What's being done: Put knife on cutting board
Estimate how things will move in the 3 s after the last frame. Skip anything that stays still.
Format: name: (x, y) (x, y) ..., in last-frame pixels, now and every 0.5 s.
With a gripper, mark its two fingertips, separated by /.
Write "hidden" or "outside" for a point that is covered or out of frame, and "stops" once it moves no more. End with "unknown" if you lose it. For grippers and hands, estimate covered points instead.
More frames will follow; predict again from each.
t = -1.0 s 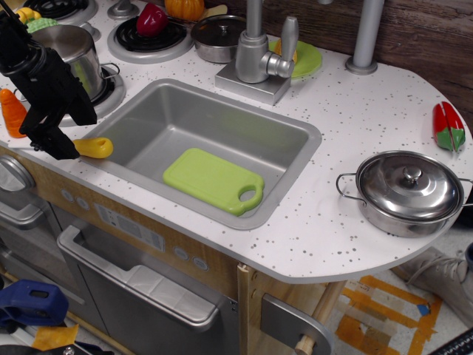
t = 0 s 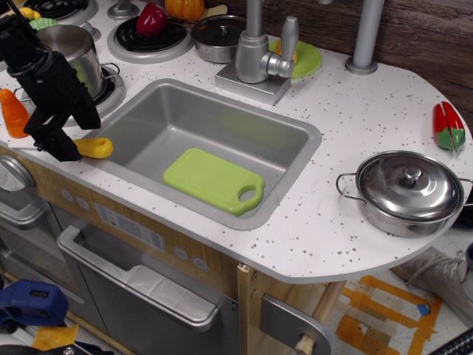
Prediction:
toy knife with yellow handle: (68, 146) (68, 146) (71, 142) (110, 136) (178, 133) (192, 152) (199, 160)
black gripper: (77, 159)/(95, 127) (85, 163)/(101, 137) (89, 156)/(99, 140) (131, 151)/(140, 134) (200, 149)/(208, 130) (212, 167)/(219, 148) (218, 176)/(225, 156)

